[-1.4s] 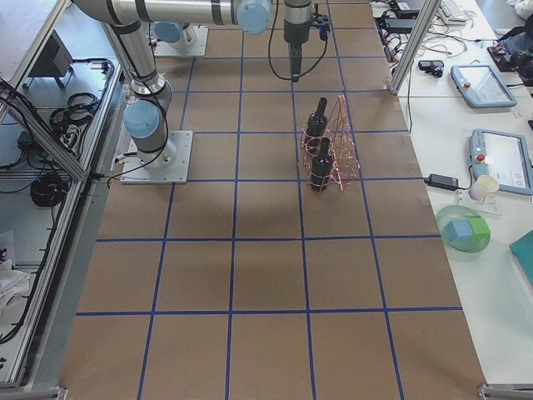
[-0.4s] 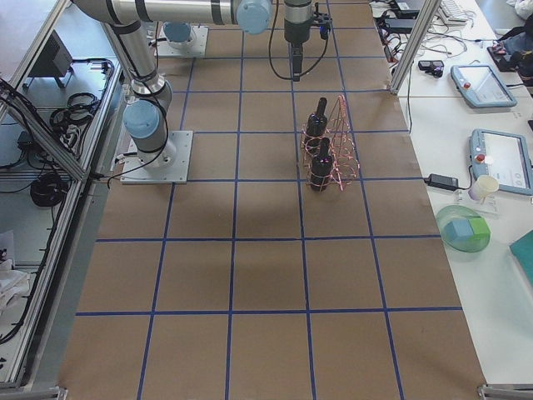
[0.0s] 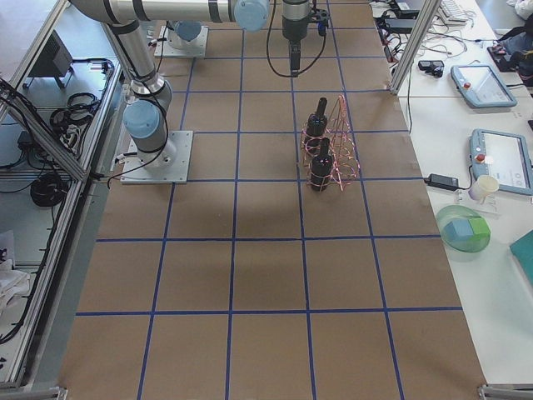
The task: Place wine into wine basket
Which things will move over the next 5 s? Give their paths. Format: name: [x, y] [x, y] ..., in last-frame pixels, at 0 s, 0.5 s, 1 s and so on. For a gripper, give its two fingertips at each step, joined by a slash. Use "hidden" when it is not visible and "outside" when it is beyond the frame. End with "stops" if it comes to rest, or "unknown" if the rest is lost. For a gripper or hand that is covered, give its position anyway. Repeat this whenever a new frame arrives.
dark wine bottle: hidden hidden hidden hidden hidden hidden hidden hidden hidden [277, 11] [267, 24]
robot's left gripper: outside outside outside outside outside outside outside outside outside outside outside/[272, 0]

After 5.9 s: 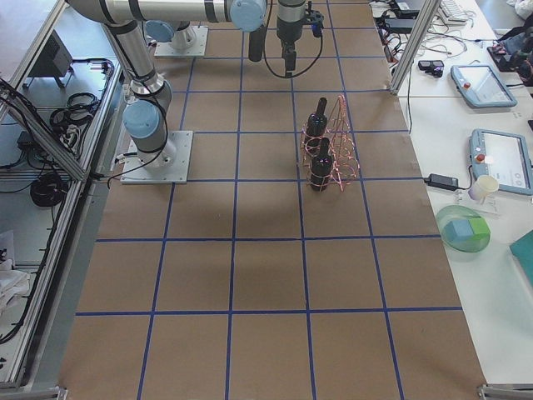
dark wine bottle: [258, 38] [256, 40] [254, 42] [252, 44] [252, 45] [252, 46] [251, 46] [250, 46] stops
robot's left gripper: [259, 15]/[262, 19] [254, 21]/[258, 25] [253, 24]/[257, 28] [253, 23]/[257, 27] [254, 25]/[257, 29] stops

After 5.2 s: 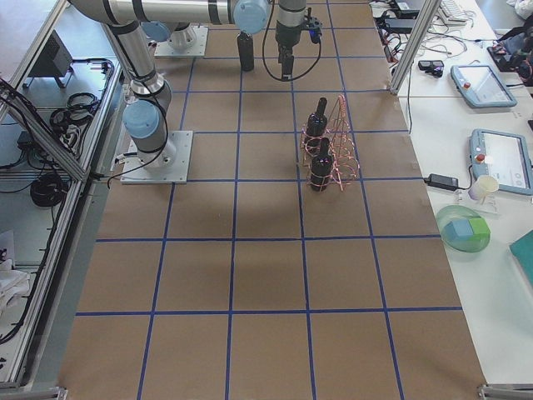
robot's left gripper: [250, 26]/[254, 32] [247, 23]/[255, 32] [255, 9]/[265, 19] outside outside outside outside outside stops
robot's right gripper: [281, 64]/[284, 81] [281, 66]/[284, 83] [281, 66]/[284, 82] [281, 64]/[285, 79] [282, 43]/[284, 56] [272, 15]/[274, 28] [259, 8]/[259, 21] [254, 12]/[253, 24] [251, 17]/[250, 28] [250, 20]/[248, 29] [249, 23]/[248, 30]

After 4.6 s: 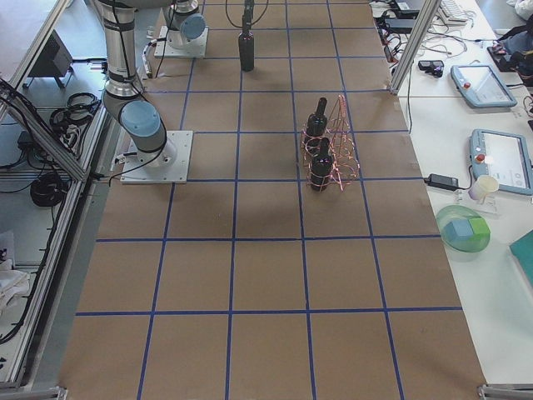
dark wine bottle: [247, 47] [246, 47] [246, 47] [246, 47] [246, 47] [247, 47] [247, 47] [247, 47] [247, 45] [253, 50] [262, 58]

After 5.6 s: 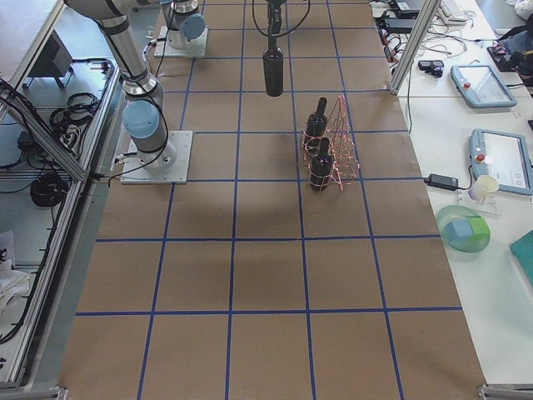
dark wine bottle: [273, 68] [279, 95] [293, 111] [312, 120] [326, 127] [322, 129] [318, 131] [318, 134] [318, 137] [319, 139] [318, 143]
robot's right gripper: [272, 38]/[273, 43] [276, 65]/[278, 70] [290, 83]/[294, 89] [310, 90]/[315, 97] [323, 97]/[328, 103] [323, 100]/[327, 106] [318, 103]/[322, 110] [319, 109]/[323, 115] [319, 113]/[324, 119] [321, 116]/[326, 122] [322, 119]/[327, 126]

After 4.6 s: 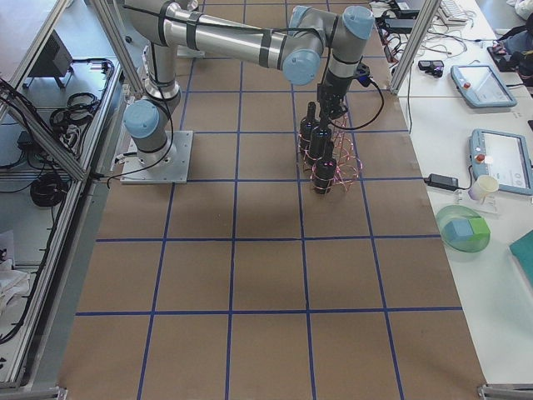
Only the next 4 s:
robot's right gripper: [322, 117]/[326, 123] [322, 120]/[327, 127] [320, 124]/[324, 130] [316, 114]/[327, 128] [308, 79]/[314, 99] [299, 67]/[303, 86] [291, 59]/[289, 77] [288, 38]/[288, 54] [287, 35]/[287, 51]

